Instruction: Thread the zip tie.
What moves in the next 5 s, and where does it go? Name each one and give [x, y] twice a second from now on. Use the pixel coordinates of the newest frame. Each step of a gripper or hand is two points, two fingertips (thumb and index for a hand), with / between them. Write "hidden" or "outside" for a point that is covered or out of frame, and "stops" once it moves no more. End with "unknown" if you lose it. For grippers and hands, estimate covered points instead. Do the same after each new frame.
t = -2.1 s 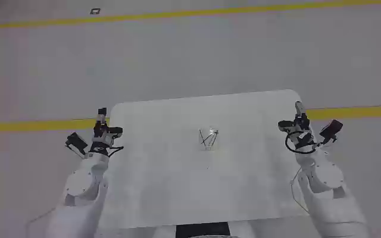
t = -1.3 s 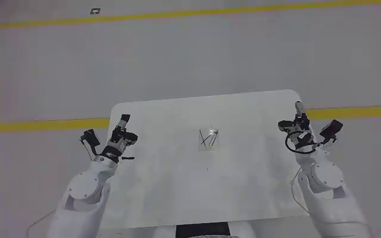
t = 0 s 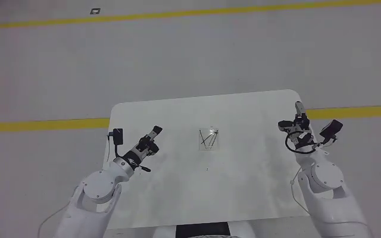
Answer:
robot's left gripper: [153, 145]/[159, 127] [153, 145]/[159, 127] [156, 142]/[162, 125] [166, 142]/[186, 130] [167, 142]/[186, 130] [186, 135]/[213, 132] [187, 135]/[213, 133] [196, 130]/[225, 135] [198, 129]/[227, 135] [200, 124]/[228, 136] [199, 125]/[227, 138]

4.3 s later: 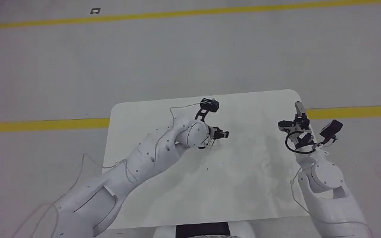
robot's left gripper: [199, 125]/[228, 135] [201, 124]/[229, 136] [197, 125]/[225, 139] [201, 127]/[225, 140] [210, 132]/[211, 133] [205, 136]/[209, 138] [203, 138]/[209, 142] [202, 135]/[209, 139] [204, 136]/[208, 139] [207, 137]/[207, 137] [203, 133]/[209, 138]

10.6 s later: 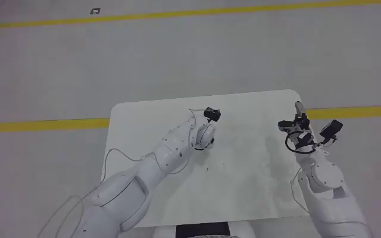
black zip tie: hidden hidden hidden hidden hidden hidden hidden [207, 133] [201, 136] [200, 139] [200, 139]
robot's left gripper: [205, 138]/[206, 138] [205, 138]/[206, 138] [208, 136]/[208, 136] [208, 135]/[208, 135] [208, 135]/[208, 135] [208, 135]/[208, 135] [208, 135]/[208, 135] [206, 131]/[207, 131] [198, 134]/[198, 134] [200, 139]/[200, 140] [200, 139]/[200, 139]

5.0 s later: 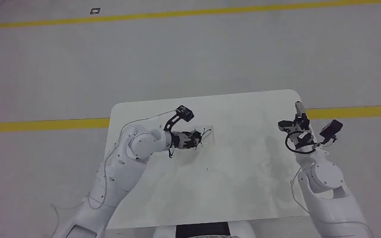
black zip tie: [200, 139] [188, 140] [189, 142] [190, 143] [190, 143] [190, 143] [191, 144] [190, 148] [190, 150] [190, 149] [191, 156]
robot's left gripper: [200, 139]/[200, 139] [188, 141]/[188, 141] [191, 143]/[191, 143] [191, 143]/[191, 143] [191, 143]/[191, 143] [191, 143]/[191, 143] [192, 144]/[192, 144] [191, 148]/[191, 148] [191, 150]/[191, 150] [191, 149]/[191, 149] [193, 155]/[193, 155]
robot's right gripper: [299, 101]/[283, 122] [299, 101]/[283, 122] [299, 101]/[283, 122] [299, 101]/[283, 122] [251, 105]/[249, 124] [222, 108]/[227, 125] [218, 108]/[224, 125] [218, 108]/[224, 125] [204, 115]/[211, 132] [200, 119]/[206, 135] [197, 127]/[197, 148]

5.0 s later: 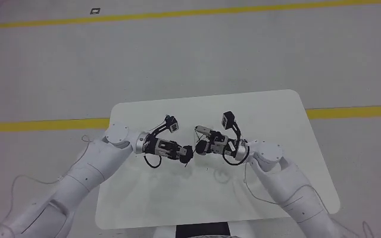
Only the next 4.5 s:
black zip tie: [191, 156] [191, 155] [191, 155] [190, 155] [190, 155] [190, 155] [190, 155] [193, 148] [196, 141] [199, 135]
robot's left gripper: [193, 155]/[193, 155] [191, 155]/[191, 155] [191, 155]/[191, 155] [191, 155]/[191, 155] [191, 155]/[191, 155] [191, 155]/[191, 155] [191, 155]/[191, 155] [191, 156]/[191, 154] [187, 160]/[186, 147] [190, 146]/[189, 133]
robot's right gripper: [197, 127]/[197, 148] [200, 129]/[198, 152] [203, 127]/[199, 153] [201, 128]/[198, 150] [197, 141]/[197, 141] [196, 140]/[196, 144] [195, 142]/[195, 143] [198, 139]/[198, 139] [205, 131]/[205, 131] [209, 124]/[209, 124]

